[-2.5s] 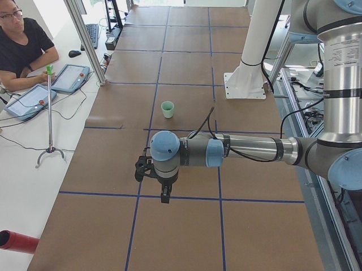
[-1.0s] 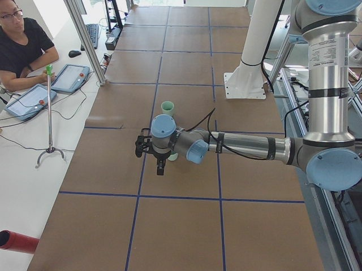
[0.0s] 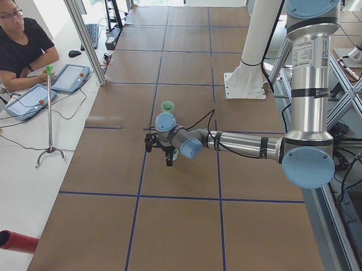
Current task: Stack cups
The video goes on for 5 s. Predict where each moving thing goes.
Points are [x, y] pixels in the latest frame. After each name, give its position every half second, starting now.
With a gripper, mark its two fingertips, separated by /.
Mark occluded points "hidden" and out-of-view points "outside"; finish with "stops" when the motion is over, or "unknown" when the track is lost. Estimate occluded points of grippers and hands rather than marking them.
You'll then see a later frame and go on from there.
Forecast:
light green cup: [172, 152] [172, 152] [172, 151] [169, 134] [162, 112] [162, 101] [164, 99] [165, 100] [166, 102] [167, 105] [167, 107]
robot's left gripper: [170, 164]/[170, 148] [172, 164]/[172, 150] [172, 160]/[172, 155] [172, 141]/[172, 141] [165, 114]/[164, 114] [166, 102]/[165, 101] [169, 102]/[169, 102] [170, 103]/[170, 103] [169, 104]/[169, 104] [170, 105]/[168, 102] [169, 107]/[164, 96]

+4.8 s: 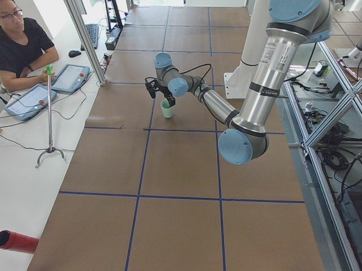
robot's left gripper: [171, 106]/[167, 98] [160, 120]/[157, 106] [151, 170]/[155, 153] [151, 203]/[156, 182] [152, 204]/[156, 182] [157, 200]/[160, 179] [159, 198]/[163, 178] [159, 201]/[163, 180] stops

